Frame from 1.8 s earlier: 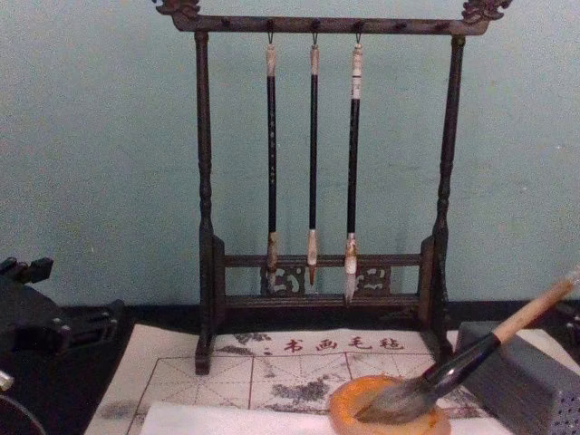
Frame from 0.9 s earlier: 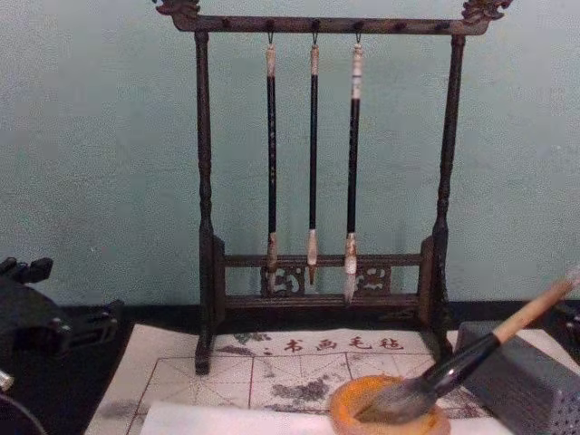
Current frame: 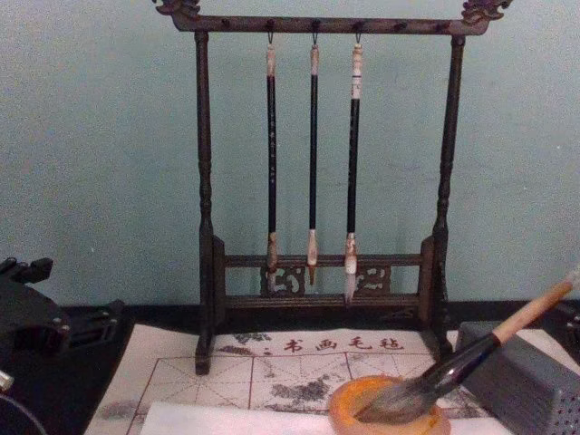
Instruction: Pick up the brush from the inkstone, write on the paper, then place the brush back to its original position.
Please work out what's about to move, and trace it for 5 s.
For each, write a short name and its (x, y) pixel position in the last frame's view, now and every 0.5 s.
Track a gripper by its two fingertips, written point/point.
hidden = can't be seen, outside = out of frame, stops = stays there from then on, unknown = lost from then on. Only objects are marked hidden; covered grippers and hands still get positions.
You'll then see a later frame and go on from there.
large calligraphy brush with wooden handle: (469, 353) (469, 353) (469, 353) (469, 353) (469, 353) (469, 353) (469, 353) (469, 353) (469, 352) (467, 340) (464, 315)
right gripper: outside outside outside (549, 276)/(578, 303) (527, 259)/(578, 285) (514, 259)/(569, 283) (513, 261)/(568, 284) (517, 268)/(567, 287) (525, 276)/(565, 291) (525, 265)/(555, 277) (516, 231)/(539, 240)

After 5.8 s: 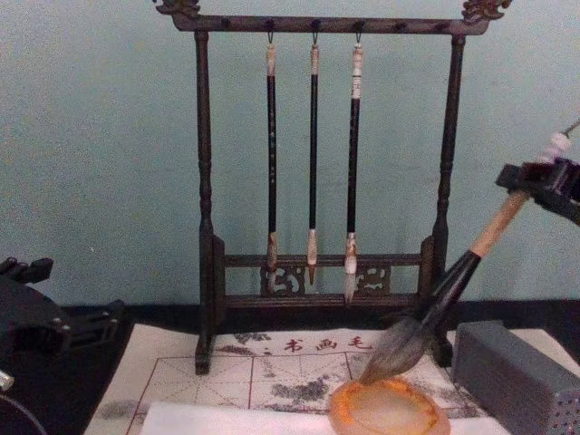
large calligraphy brush with wooden handle: (459, 274) (401, 261) (344, 249) (295, 277) (271, 289) (262, 291) (255, 295) (251, 311) (250, 330) (251, 324) (249, 338)
right gripper: (500, 176)/(513, 180) (432, 158)/(438, 163) (364, 140)/(362, 146) (315, 164)/(303, 172) (289, 174)/(272, 185) (278, 175)/(260, 188) (268, 178)/(250, 193) (262, 194)/(244, 212) (258, 214)/(240, 233) (258, 209)/(240, 227) (255, 223)/(237, 241)

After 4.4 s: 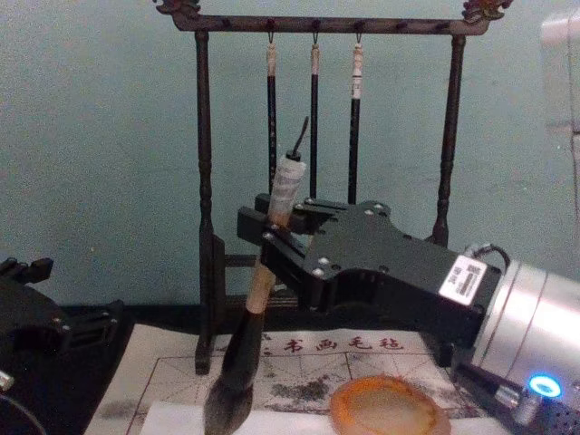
large calligraphy brush with wooden handle: (252, 322) (249, 335) (248, 349) (247, 368) (242, 362) (270, 275) (333, 248) (397, 254) (432, 277) (446, 298) (455, 313)
right gripper: (259, 207)/(241, 225) (256, 220)/(237, 238) (253, 233)/(235, 253) (248, 252)/(230, 275) (246, 242)/(227, 266) (288, 155)/(269, 169) (356, 140)/(342, 148) (422, 156)/(418, 162) (460, 185)/(464, 190) (478, 208)/(489, 210) (492, 225)/(506, 227)

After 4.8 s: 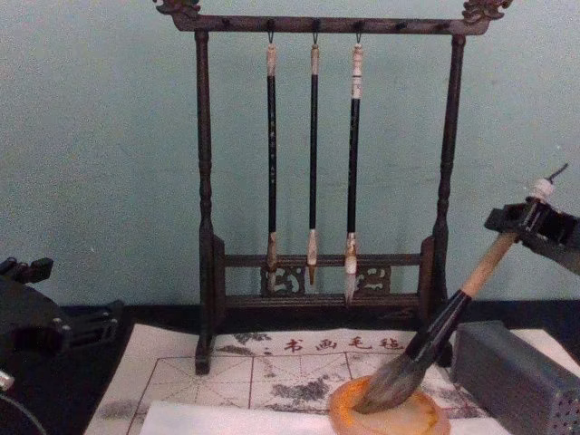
large calligraphy brush with wooden handle: (453, 309) (457, 320) (459, 325) (463, 333) (467, 338) (468, 339) (468, 341) (468, 346) stops
right gripper: (488, 220)/(502, 222) (498, 233)/(512, 234) (501, 241)/(516, 241) (510, 254)/(525, 252) (517, 265)/(532, 262) (518, 269)/(536, 266) (510, 264)/(546, 266) (499, 252)/(554, 266) (498, 250)/(555, 266) (516, 267)/(575, 287) (528, 281)/(578, 306)

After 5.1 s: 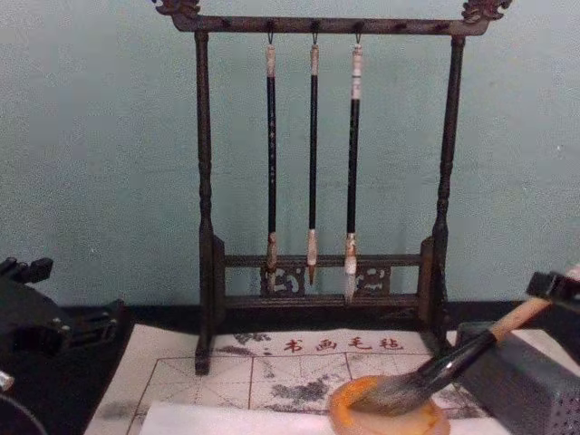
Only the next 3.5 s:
right gripper: (530, 284)/(578, 310) (509, 332)/(578, 366) (510, 348)/(578, 388) stops

